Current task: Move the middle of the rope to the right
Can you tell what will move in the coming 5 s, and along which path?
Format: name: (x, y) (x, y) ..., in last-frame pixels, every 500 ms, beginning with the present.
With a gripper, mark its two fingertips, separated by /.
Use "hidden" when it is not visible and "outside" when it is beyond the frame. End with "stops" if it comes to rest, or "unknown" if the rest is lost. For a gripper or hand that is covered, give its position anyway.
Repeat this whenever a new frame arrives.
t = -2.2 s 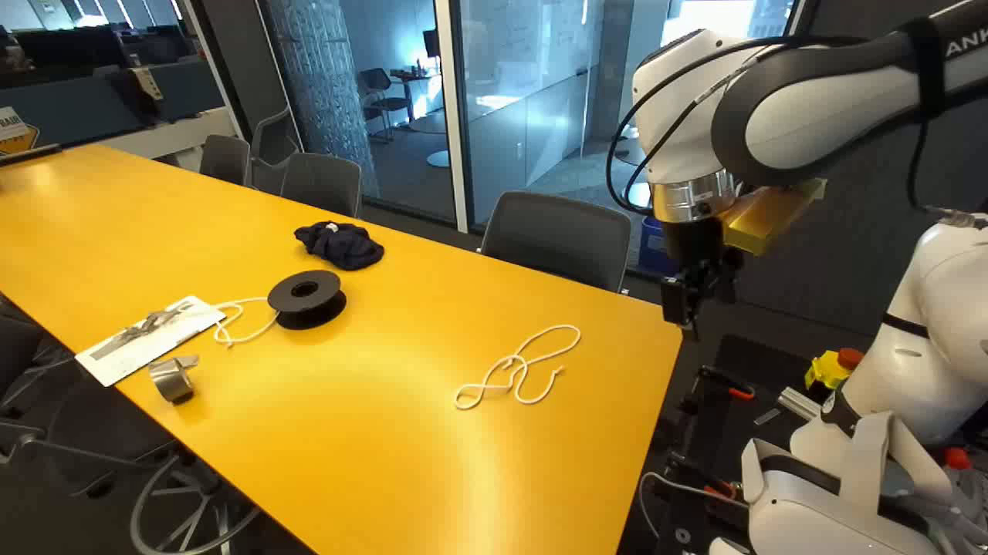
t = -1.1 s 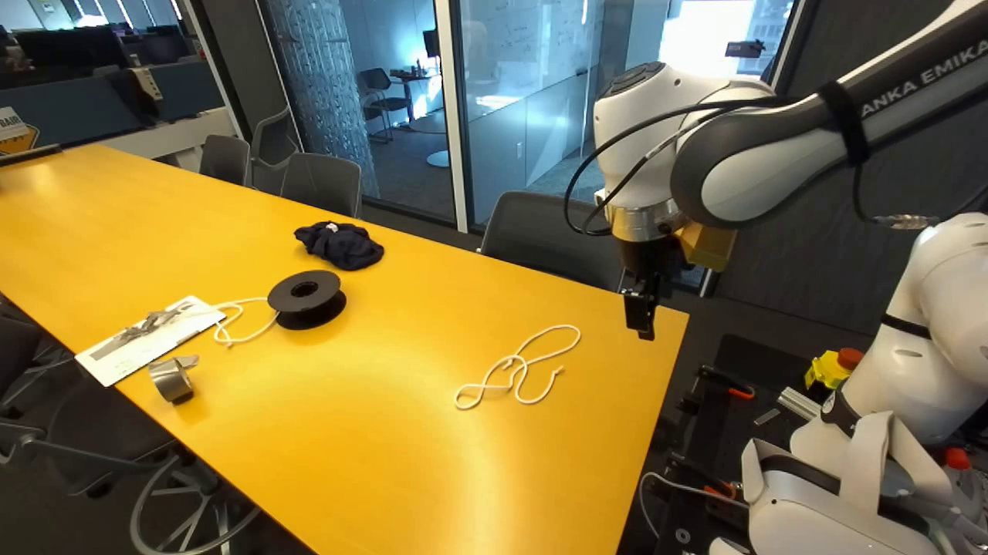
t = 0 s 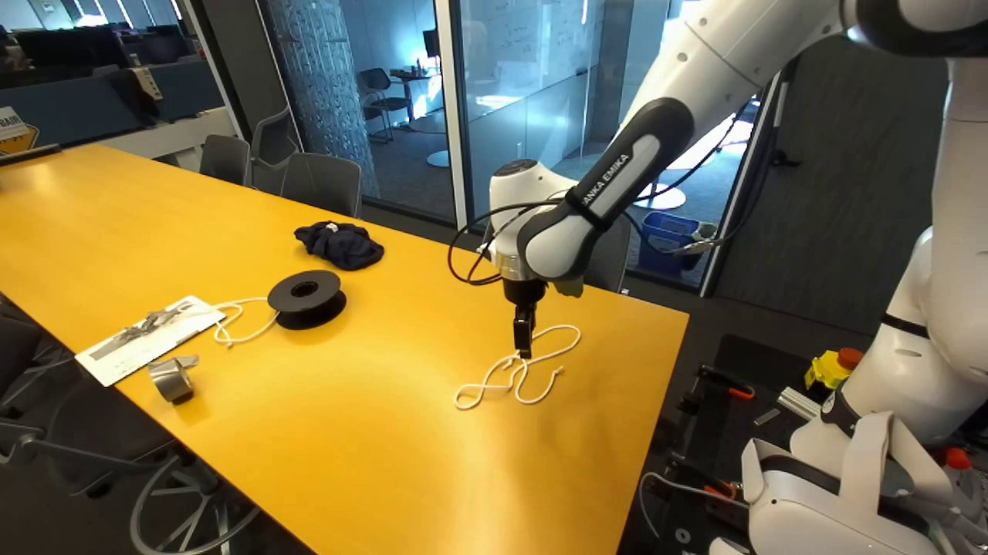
white rope: (520, 370) (520, 370) (520, 370) (520, 370) (520, 370) (520, 370) (520, 370) (520, 370) (520, 369) (519, 364) (511, 351)
gripper: (530, 327)/(527, 356) (506, 359)/(503, 388) (493, 372)/(492, 403) (478, 369)/(476, 400) (475, 372)/(472, 402) (473, 372)/(470, 402) (473, 373)/(469, 400) (473, 383)/(471, 392) (473, 386)/(473, 387) (477, 369)/(477, 370) (478, 311)/(477, 312)

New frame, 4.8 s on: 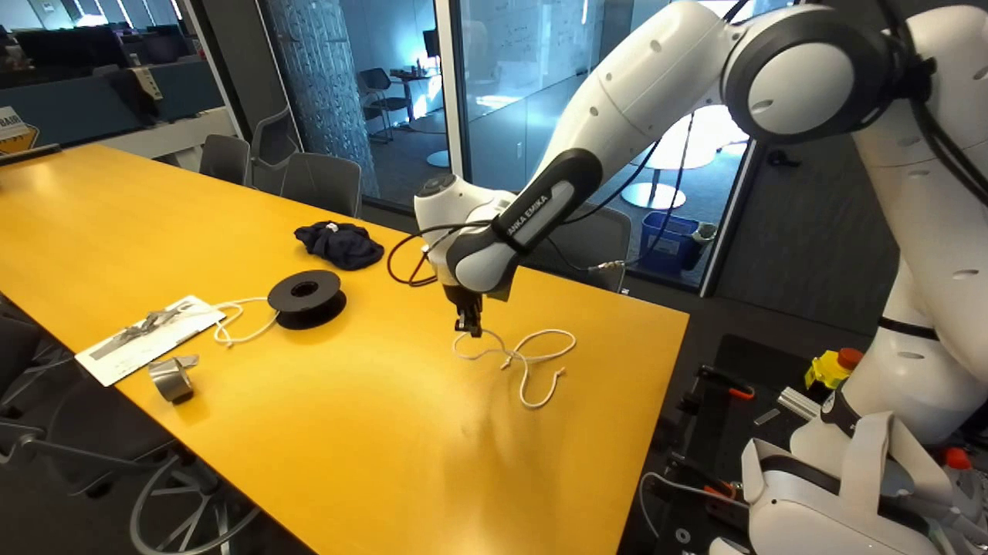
white rope: (517, 359) (501, 339) (485, 323) (467, 338) (457, 342) (480, 335) (526, 344) (548, 355) (554, 366) (559, 374) (561, 373)
gripper: (478, 335)/(477, 336) (478, 272)/(478, 273) (477, 220)/(476, 221) (451, 234)/(450, 236) (435, 235)/(434, 237) (480, 221)/(479, 223) (553, 228)/(551, 230) (586, 246)/(585, 247) (596, 271)/(595, 272) (608, 293)/(607, 294) (615, 295)/(614, 296)

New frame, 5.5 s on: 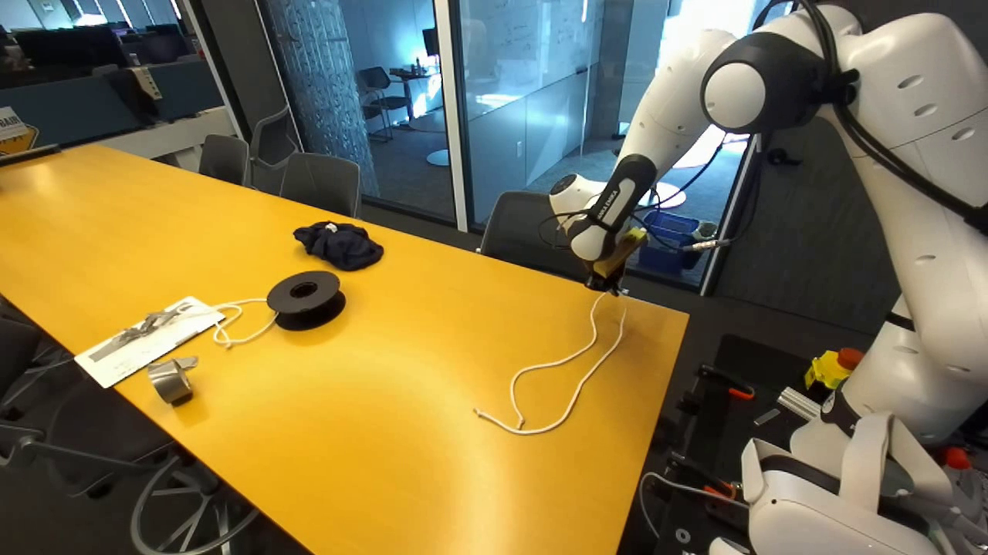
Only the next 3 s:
gripper: (618, 292)/(617, 293) (617, 295)/(612, 299) (620, 288)/(601, 304) (608, 292)/(588, 312) (615, 288)/(599, 312) (626, 292)/(614, 320) (622, 272)/(607, 306)

